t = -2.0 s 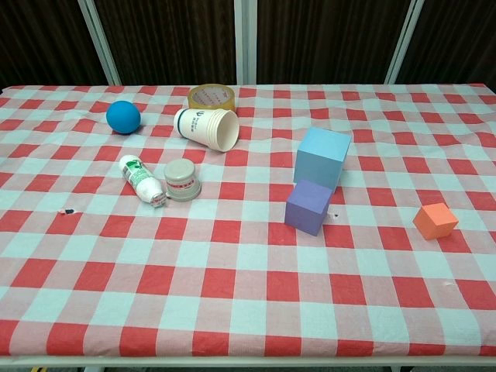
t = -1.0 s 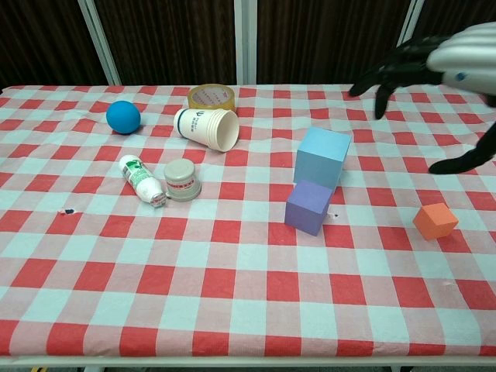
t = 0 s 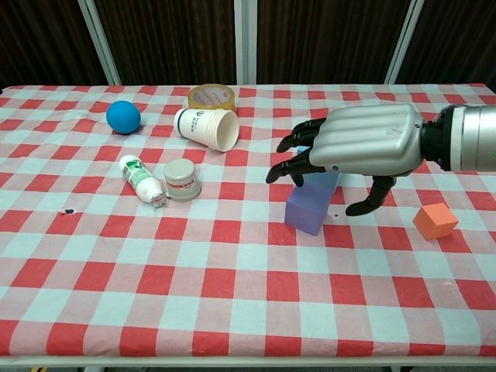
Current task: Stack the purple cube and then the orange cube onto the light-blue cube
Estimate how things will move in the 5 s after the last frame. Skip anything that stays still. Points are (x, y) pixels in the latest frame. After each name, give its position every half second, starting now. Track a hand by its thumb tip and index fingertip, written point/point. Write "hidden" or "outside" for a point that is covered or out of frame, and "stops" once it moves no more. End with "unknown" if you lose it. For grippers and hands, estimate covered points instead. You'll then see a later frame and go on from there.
purple cube: (308, 207) (308, 207) (307, 207) (304, 191) (309, 130) (343, 108) (338, 119) (332, 127) stops
silver and black robot hand: (348, 212)/(268, 181) (336, 212)/(258, 184) (326, 214)/(253, 188) (321, 199)/(248, 170) (327, 138)/(252, 103) (360, 114)/(288, 89) (356, 123)/(285, 101) (350, 131)/(280, 110) (349, 134)/(277, 111) (365, 126)/(278, 91) (405, 98)/(314, 42)

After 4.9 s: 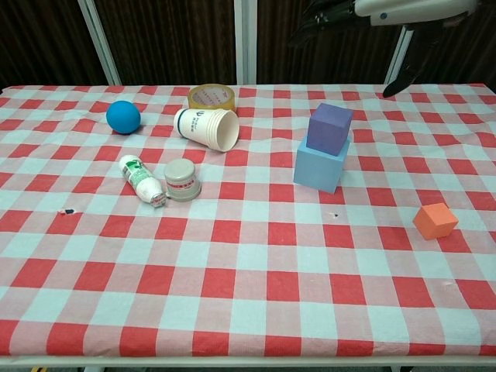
orange cube: (436, 221) (436, 221) (436, 221) (436, 221) (436, 221) (437, 218) (442, 163) (409, 103) (362, 81) (346, 91) (339, 96)
silver and black robot hand: (385, 95)/(291, 43) (483, 112)/(405, 38) (487, 188)/(409, 127) (476, 229)/(401, 176) (456, 237)/(389, 189) (446, 231)/(388, 188) (450, 175)/(390, 133) (419, 111)/(357, 81) (375, 85)/(311, 69) (360, 91)/(293, 76) (352, 95)/(283, 80)

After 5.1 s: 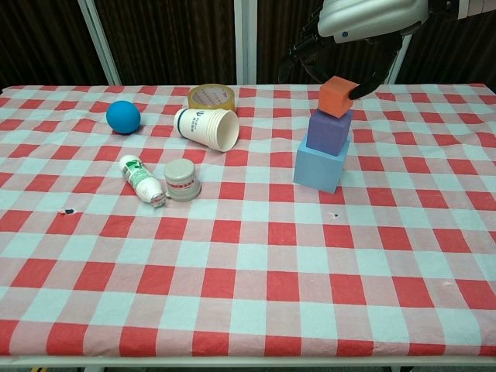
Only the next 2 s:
silver and black robot hand: (351, 96)/(281, 81) (351, 102)/(278, 83) (358, 105)/(264, 71) outside outside

